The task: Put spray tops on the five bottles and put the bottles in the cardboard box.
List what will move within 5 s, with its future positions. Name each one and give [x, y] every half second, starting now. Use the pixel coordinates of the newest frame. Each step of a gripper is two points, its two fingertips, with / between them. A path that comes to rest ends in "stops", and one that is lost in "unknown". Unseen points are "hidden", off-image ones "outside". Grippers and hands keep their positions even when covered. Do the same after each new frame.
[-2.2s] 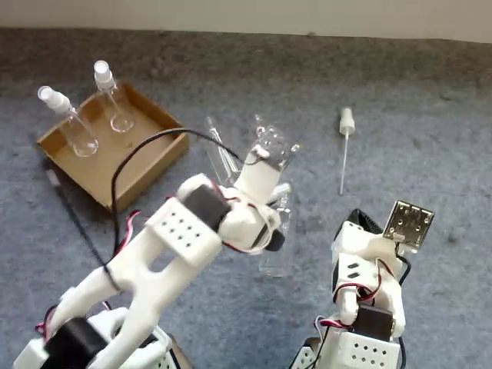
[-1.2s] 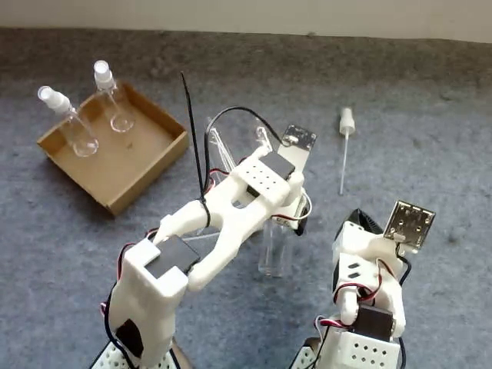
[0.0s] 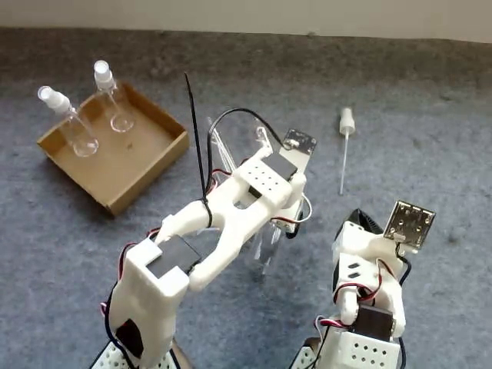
clear plastic bottle: [272, 234] [276, 226] [256, 202] [235, 178] [188, 203] [150, 258] [143, 307] stops
clear plastic bottle: [221, 154] [221, 154] [221, 153] [222, 153] [225, 153] [218, 155] [204, 160] stops
white spray top with tube: [214, 234] [214, 233] [214, 233] [214, 233] [214, 233] [218, 240] [223, 251] stops
left gripper: [260, 228]/[291, 238] [265, 215]/[298, 224] [243, 189]/[278, 199] [221, 163]/[257, 174] [188, 178]/[220, 190] [148, 196]/[177, 207] [119, 210]/[149, 217] [113, 230]/[145, 235] [118, 262]/[151, 265] [115, 267]/[145, 276] [100, 271]/[127, 286]
right gripper: [354, 210]/[359, 208] [354, 210]/[359, 208] [354, 210]/[359, 208] [354, 210]/[359, 208] [350, 211]/[354, 209] [345, 212]/[350, 211] [343, 214]/[348, 213] stops

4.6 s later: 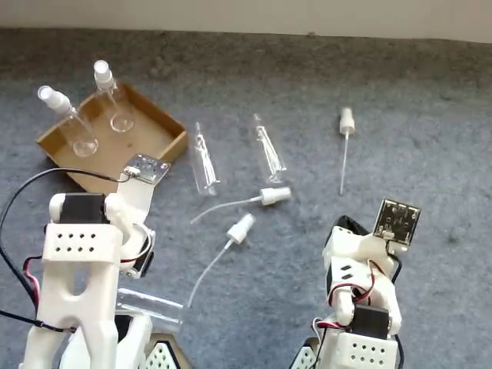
clear plastic bottle: [143, 307] [143, 307] [142, 307] [153, 309] [163, 310] [168, 311] stops
white spray top with tube: [223, 251] [223, 251] [223, 251] [235, 254] [247, 257] [252, 258] stops
left gripper: [114, 267]/[143, 278] [97, 272]/[123, 288] [97, 291]/[121, 305] [112, 276]/[136, 290] [128, 260]/[151, 275] [144, 261]/[163, 279] [160, 273]/[173, 294] [176, 284]/[183, 310] [159, 270]/[170, 291] [134, 250]/[151, 264] [112, 231]/[134, 239]

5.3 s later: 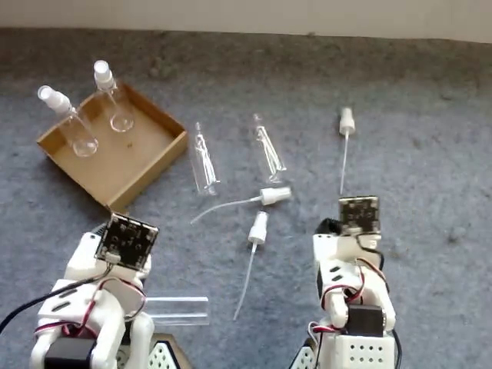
clear plastic bottle: [168, 311] [167, 317] [167, 317] [167, 317] [167, 317] [165, 318] [162, 320] [176, 292] [191, 265] [207, 242] [227, 227]
clear plastic bottle: [204, 160] [204, 160] [204, 160] [204, 160] [204, 160] [204, 160] [204, 160] [204, 160] [204, 160] [207, 159] [214, 156]
white spray top with tube: [252, 258] [252, 258] [252, 258] [252, 258] [252, 258] [252, 258] [252, 258] [252, 258] [252, 258] [257, 257] [268, 256]
left gripper: [106, 223]/[127, 229] [41, 248]/[69, 249] [50, 277]/[81, 269] [35, 284]/[62, 271] [28, 288]/[53, 273] [22, 292]/[47, 276] [5, 314]/[24, 294] [5, 314]/[24, 294] [5, 314]/[24, 294] [6, 313]/[25, 293] [7, 311]/[27, 291]
right gripper: [321, 221]/[327, 218] [268, 244]/[289, 228] [247, 291]/[264, 260] [219, 324]/[221, 282] [192, 327]/[188, 274] [190, 329]/[190, 279] [187, 329]/[194, 280] [197, 310]/[208, 269] [207, 290]/[222, 257] [219, 273]/[239, 248] [234, 259]/[259, 242]

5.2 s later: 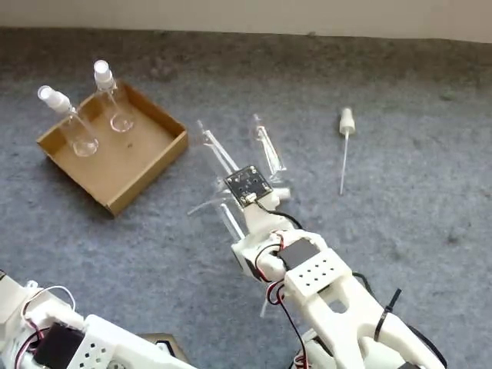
clear plastic bottle: [234, 221] [232, 226] [228, 231] [228, 231] [228, 231] [228, 231] [228, 231] [228, 231] [228, 231] [226, 234] [203, 238]
left gripper: [8, 310]/[28, 291] [8, 310]/[28, 291] [14, 302]/[36, 285] [36, 275]/[63, 265] [58, 248]/[91, 245] [101, 240]/[136, 243] [152, 234]/[199, 232] [182, 221]/[242, 204] [199, 233]/[252, 204] [202, 244]/[244, 225] [182, 244]/[221, 238]
right gripper: [240, 254]/[267, 239] [241, 256]/[269, 241] [276, 206]/[304, 198] [302, 210]/[319, 204] [327, 214]/[334, 210] [329, 211]/[336, 207] [329, 211]/[336, 207] [327, 214]/[334, 210] stops

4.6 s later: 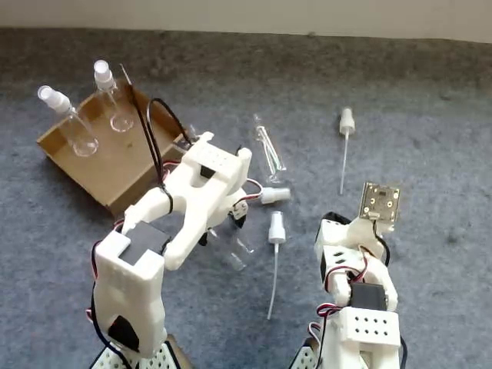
clear plastic bottle: [226, 234] [197, 239] [168, 244] [179, 249] [177, 249] [170, 248] [183, 224] [187, 210] [180, 215] [180, 216] [188, 206]
left gripper: [202, 245]/[241, 228] [176, 244]/[216, 240] [151, 243]/[191, 251] [153, 237]/[209, 243] [155, 234]/[202, 241] [154, 241]/[191, 249] [172, 217]/[207, 227] [179, 200]/[214, 211] [173, 195]/[211, 207] [174, 186]/[216, 198] [181, 177]/[224, 186]
right gripper: [325, 216]/[332, 212] [325, 216]/[332, 212] [325, 216]/[332, 212] [325, 216]/[332, 212] [325, 216]/[332, 212] [325, 216]/[332, 212] [325, 216]/[332, 212] [325, 216]/[332, 212] [322, 216]/[329, 212] [318, 215]/[330, 213] [314, 221]/[340, 220]

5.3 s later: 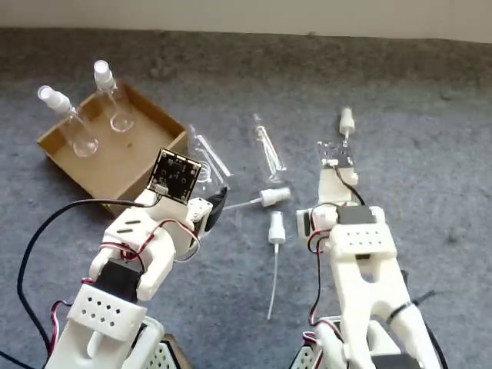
clear plastic bottle: [193, 204] [190, 208] [178, 197] [176, 191] [184, 193] [218, 211] [246, 240] [248, 245] [253, 251] [252, 250] [250, 247]
white spray top with tube: [276, 258] [276, 258] [276, 258] [282, 260] [281, 258] [311, 227] [323, 182] [298, 182] [301, 185] [287, 192] [267, 204]
left gripper: [185, 176]/[228, 186] [179, 180]/[223, 191] [162, 168]/[208, 177] [160, 162]/[206, 168] [167, 165]/[214, 171] [209, 184]/[254, 198] [239, 219]/[280, 243] [243, 228]/[280, 253] [253, 235]/[285, 263] [252, 234]/[284, 264] [248, 230]/[277, 264]
right gripper: [306, 232]/[338, 230] [279, 231]/[313, 228] [266, 235]/[297, 231] [267, 239]/[292, 234] [267, 237]/[288, 234] [302, 200]/[323, 198] [316, 154]/[344, 156] [292, 160]/[323, 156] [295, 165]/[331, 162] [278, 170]/[311, 166] [256, 190]/[284, 181]

